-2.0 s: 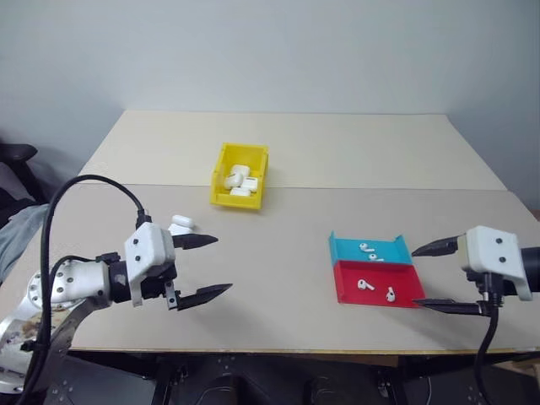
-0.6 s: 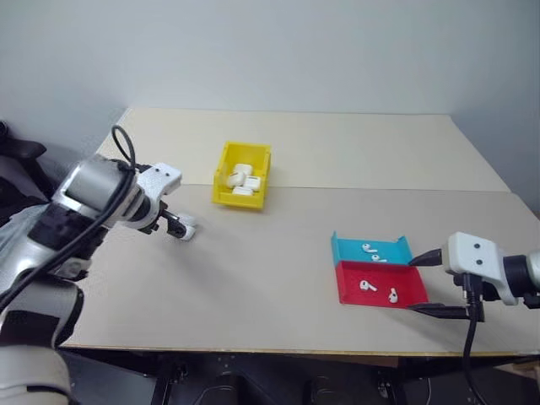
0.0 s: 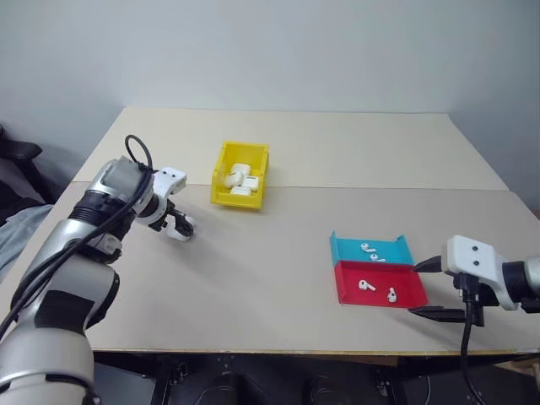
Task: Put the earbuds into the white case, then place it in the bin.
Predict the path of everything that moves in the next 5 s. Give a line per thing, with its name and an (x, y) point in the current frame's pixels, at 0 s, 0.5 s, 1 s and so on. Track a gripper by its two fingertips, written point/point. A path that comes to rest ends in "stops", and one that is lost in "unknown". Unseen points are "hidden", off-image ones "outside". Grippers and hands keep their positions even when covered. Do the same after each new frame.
white earbud charging case: (181, 228) (191, 222) (219, 204) (247, 204) (267, 255) (271, 266) (275, 267) (273, 266) (273, 266) (283, 260) (295, 253)
white earbud: (365, 285) (365, 285) (365, 285) (365, 285) (365, 285) (365, 285) (365, 285) (365, 285) (365, 285) (362, 258) (358, 220)
left gripper: (171, 218)/(192, 234) (182, 214)/(203, 233) (211, 197)/(230, 220) (240, 197)/(261, 224) (263, 239)/(281, 274) (270, 248)/(285, 285) (273, 249)/(288, 287) (272, 247)/(287, 285) (272, 247)/(286, 284) (281, 241)/(297, 281) (293, 233)/(311, 277)
right gripper: (413, 269)/(408, 310) (413, 268)/(408, 308) (413, 256)/(408, 298) (406, 250)/(404, 291) (373, 256)/(375, 294) (363, 269)/(366, 293) (363, 275)/(365, 292) (363, 277)/(364, 291) (363, 281)/(364, 289) (358, 252)/(358, 263) (351, 214)/(351, 229)

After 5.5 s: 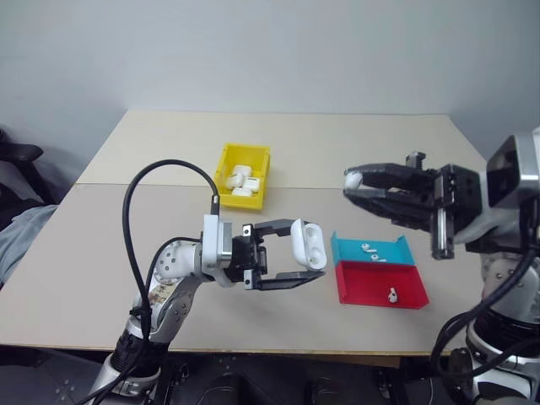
white earbud charging case: (309, 246) (310, 244) (313, 246) (312, 247) (279, 256) (280, 265) stops
white earbud: (353, 181) (328, 210) (317, 227) (316, 234) (282, 246) (282, 255) stops
white earbud: (366, 248) (366, 248) (366, 248) hidden (364, 246) (364, 246) (364, 246) (364, 246) (364, 246) (363, 246) (360, 239)
left gripper: (305, 224)/(326, 273) (307, 221)/(327, 272) (309, 223)/(329, 273) (309, 224)/(327, 275) (276, 238)/(289, 276) (277, 246)/(289, 283) stops
right gripper: (344, 172)/(343, 192) (320, 200)/(321, 221) (311, 218)/(312, 237) (312, 208)/(315, 246) (354, 204)/(354, 230) (348, 221)/(351, 241) (357, 235)/(361, 251) (359, 238)/(362, 251) (359, 240)/(361, 250) (359, 240)/(361, 249) (358, 234)/(359, 242)

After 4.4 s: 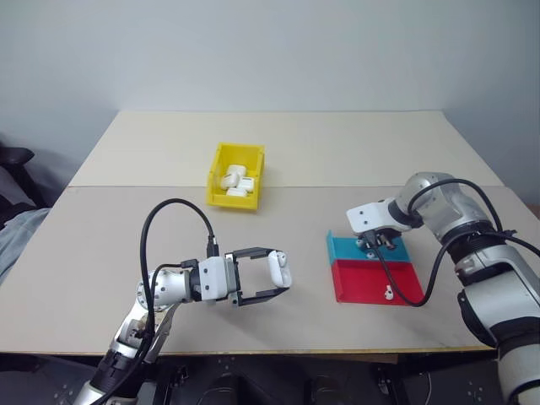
white earbud charging case: (280, 270) (280, 269) (286, 261) (300, 249) (314, 237) (326, 228) (324, 231) (326, 236) (329, 242) (332, 246) hidden
white earbud: (283, 260) (283, 259) (288, 250) (303, 237) (318, 225) (330, 215) (328, 218) hidden hidden hidden hidden
white earbud: (364, 246) (362, 245) (353, 215) (347, 218) (342, 221) (337, 229) (334, 237) hidden hidden hidden hidden
left gripper: (278, 251)/(289, 288) (278, 250)/(290, 287) (283, 241)/(297, 279) (297, 229)/(314, 271) (311, 217)/(331, 263) (321, 208)/(344, 256) (319, 210)/(340, 258) (321, 216)/(338, 262) (324, 223)/(337, 266) (328, 226)/(337, 266) (296, 194)/(314, 219)
right gripper: (359, 240)/(361, 249) (359, 240)/(361, 248) (350, 209)/(350, 220) (344, 212)/(344, 225) (339, 214)/(337, 230) (334, 220)/(332, 238) (334, 222)/(329, 248) (329, 229)/(325, 250) (322, 237)/(320, 248) (321, 243)/(321, 246) (333, 237)/(333, 240)

